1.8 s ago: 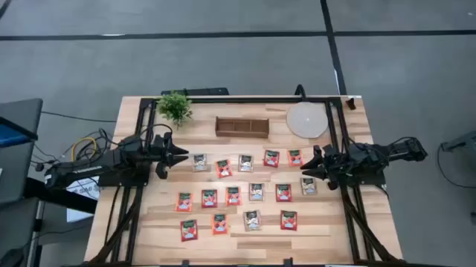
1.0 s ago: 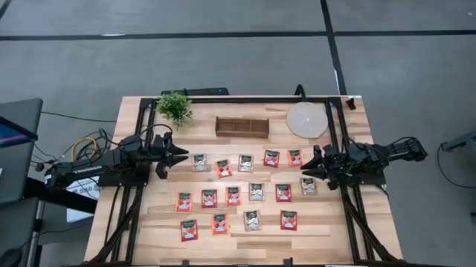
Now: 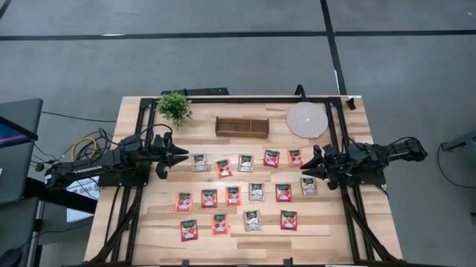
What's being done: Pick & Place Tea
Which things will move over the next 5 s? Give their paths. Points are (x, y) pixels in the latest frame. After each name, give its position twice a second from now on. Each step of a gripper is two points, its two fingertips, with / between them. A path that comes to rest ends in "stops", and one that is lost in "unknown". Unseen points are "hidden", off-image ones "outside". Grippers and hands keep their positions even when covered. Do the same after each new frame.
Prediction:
robot's right gripper: (302, 172)/(300, 168) (300, 166)/(299, 162) (299, 157)/(299, 153) (294, 146)/(296, 143) (281, 146)/(284, 142) (276, 151)/(280, 143) (277, 152)/(281, 144) (276, 155)/(280, 148) stops

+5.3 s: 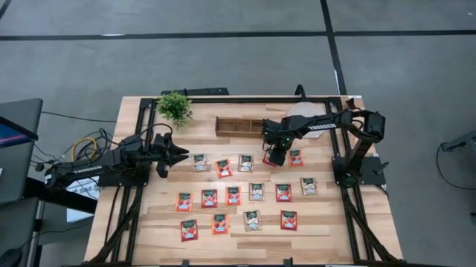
robot's right gripper: (277, 154)/(279, 150) (277, 154)/(279, 148) (279, 152)/(280, 150) (281, 152)/(281, 152) (286, 153)/(286, 153) (278, 139)/(278, 139) (264, 122)/(264, 122) (262, 115)/(262, 115) stops

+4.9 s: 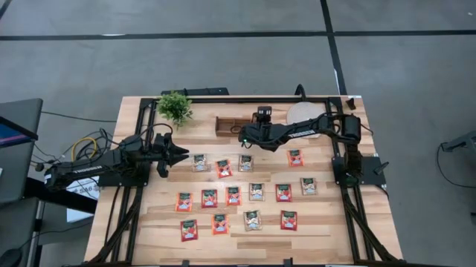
robot's right gripper: (262, 114)/(262, 114) (262, 116)/(262, 115) (262, 117)/(262, 115) (262, 119)/(261, 117) (270, 140)/(271, 137) (272, 169)/(272, 165) (286, 181)/(286, 177) stops

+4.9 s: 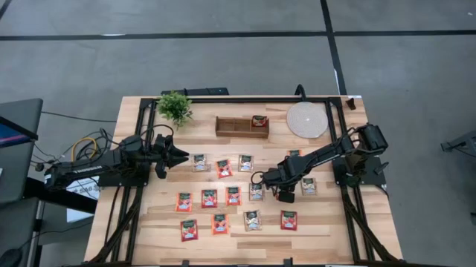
red tea bag: (283, 192) (281, 187) (281, 186) (281, 186) (281, 186) (281, 186) hidden hidden hidden (258, 125) (259, 125)
robot's right gripper: (286, 184)/(287, 179) (285, 175)/(285, 171) (284, 175)/(285, 172) (284, 177)/(284, 170) (283, 177)/(284, 173) (284, 176)/(284, 176) (281, 169)/(281, 169) (270, 140)/(270, 140) (263, 119)/(263, 119) stops

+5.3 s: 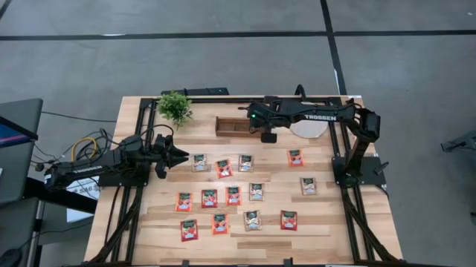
robot's right gripper: (265, 120)/(265, 120) (264, 121)/(264, 121) (263, 120)/(263, 120) (266, 124)/(266, 124) (269, 119)/(269, 119) (271, 113)/(271, 113) (271, 112)/(271, 112) (268, 112)/(268, 112) (268, 114)/(268, 114) (268, 114)/(268, 113) (266, 116)/(265, 110)

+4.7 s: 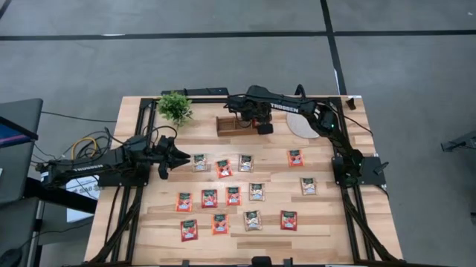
robot's right gripper: (268, 115)/(268, 111) (261, 124)/(260, 118) (255, 125)/(255, 124) (257, 125)/(257, 125) (256, 121)/(256, 121) (257, 117)/(257, 117) (256, 131)/(256, 131) (266, 172)/(266, 172) (285, 196)/(285, 196) (293, 202)/(293, 198) (293, 210)/(293, 204)

